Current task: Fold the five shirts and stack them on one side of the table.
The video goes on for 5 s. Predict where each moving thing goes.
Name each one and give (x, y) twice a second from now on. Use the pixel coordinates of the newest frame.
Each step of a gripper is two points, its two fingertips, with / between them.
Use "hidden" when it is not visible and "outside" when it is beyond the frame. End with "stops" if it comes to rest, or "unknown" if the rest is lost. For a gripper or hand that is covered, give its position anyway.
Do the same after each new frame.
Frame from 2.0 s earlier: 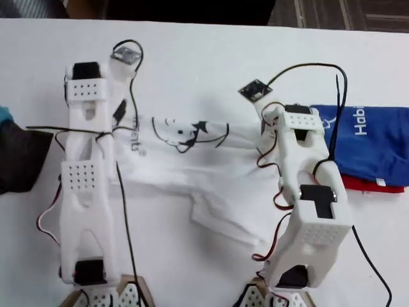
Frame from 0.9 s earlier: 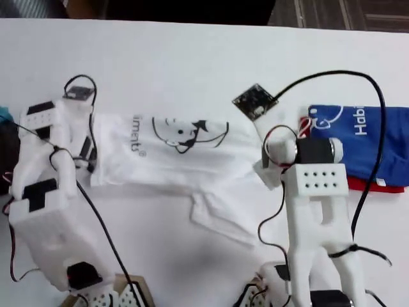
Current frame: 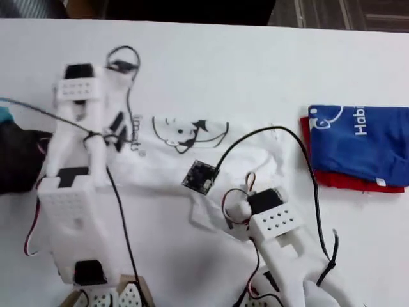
left gripper: (118, 152)/(102, 145) (130, 163)/(116, 158) stops
right gripper: (235, 232)/(245, 218) (230, 230)/(242, 212) (231, 224)/(240, 210) (226, 216)/(231, 208) (211, 225)/(216, 218) (215, 223)/(222, 213) (229, 226)/(239, 212) (239, 228)/(251, 211) (242, 236)/(253, 218) (228, 241)/(238, 223) (222, 235)/(229, 224)

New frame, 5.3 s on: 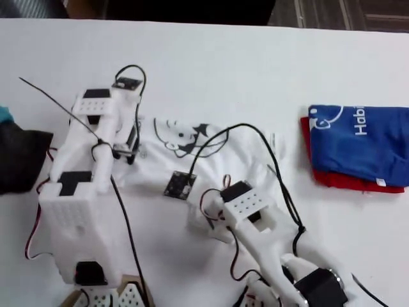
white printed shirt: (196, 165) (195, 161) (193, 155) (193, 155) (193, 155) (193, 155) (193, 155) (193, 155) (191, 156) (187, 157) (183, 159)
left gripper: (130, 163)/(116, 158) (130, 163)/(116, 158) (130, 163)/(116, 158) (130, 163)/(116, 158) (130, 163)/(116, 158) (130, 163)/(116, 158) (130, 163)/(116, 158) (130, 163)/(116, 158) (126, 166)/(111, 160) (120, 170)/(104, 163) (113, 174)/(97, 167)
right gripper: (219, 232)/(223, 225) (231, 194)/(236, 189) (234, 150)/(239, 146) (234, 151)/(240, 146) (222, 158)/(227, 154) (214, 150)/(222, 143) (215, 150)/(229, 137) (217, 151)/(237, 131) (225, 155)/(243, 136) (236, 161)/(250, 148) (248, 167)/(256, 160)

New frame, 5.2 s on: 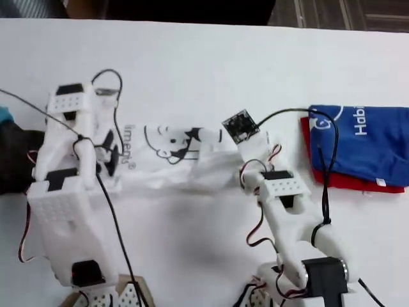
white printed shirt: (181, 159) (180, 159) (180, 159) (180, 159) (179, 160) (172, 161) (172, 159) (193, 157) (212, 157) (217, 158) (218, 158)
left gripper: (111, 175)/(95, 168) (99, 183)/(81, 172) (92, 177)/(75, 169) (98, 164)/(75, 160) (99, 161)/(77, 159) (88, 163)/(77, 161) (92, 148)/(88, 146) (166, 137)/(162, 134) (224, 147)/(220, 144) (238, 152)/(234, 148) (230, 152)/(226, 148)
right gripper: (252, 169)/(259, 165) (252, 169)/(259, 165) (252, 169)/(259, 165) (252, 169)/(259, 165) (252, 169)/(259, 165) (251, 166)/(258, 162) (265, 168)/(272, 164) (294, 167)/(301, 166) (308, 162)/(315, 162) (309, 161)/(316, 161) (306, 161)/(313, 161)

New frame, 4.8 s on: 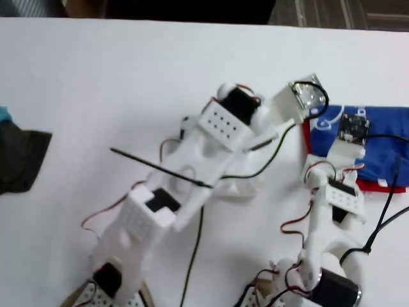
left gripper: (240, 153)/(236, 149) (214, 150)/(210, 146) (189, 146)/(184, 143) (175, 141)/(170, 138) (140, 134)/(135, 132) (111, 140)/(104, 138) (99, 153)/(93, 151) (96, 161)/(90, 160) stops
right gripper: (309, 161)/(316, 161) (301, 162)/(308, 161) (293, 162)/(300, 161) (276, 153)/(283, 150) (245, 143)/(252, 139) (229, 143)/(235, 138) (225, 145)/(231, 140) (216, 146)/(223, 142) (228, 160)/(234, 156) (240, 176)/(246, 172) (232, 169)/(239, 165)

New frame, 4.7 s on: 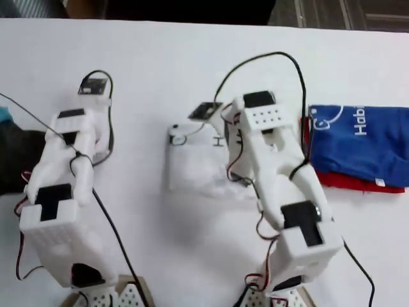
right gripper: (245, 183)/(251, 179) (224, 160)/(230, 155) (232, 184)/(238, 180) (252, 155)/(258, 151) (250, 137)/(263, 130) (255, 126)/(271, 120) (260, 119)/(275, 114) (249, 134)/(264, 129) (249, 163)/(264, 156) (255, 148)/(272, 141) (253, 155)/(265, 150)

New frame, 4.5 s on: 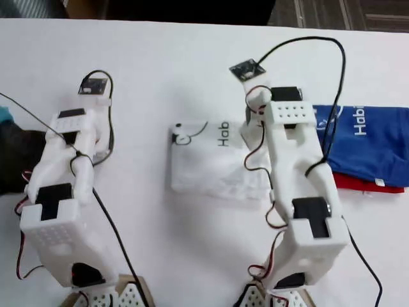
white printed shirt: (222, 159) (222, 160) (221, 160) (235, 148) (292, 127) (342, 124) (355, 128) (357, 130) (359, 133) (361, 135) (362, 136)
right gripper: (255, 148)/(272, 141) (253, 155)/(265, 150) (251, 162)/(259, 158) (264, 148)/(271, 145) (310, 132)/(317, 129) (365, 132)/(372, 129) (382, 131)/(390, 130) (376, 127)/(387, 127) (367, 128)/(379, 129) (344, 149)/(353, 149) (339, 157)/(347, 157)

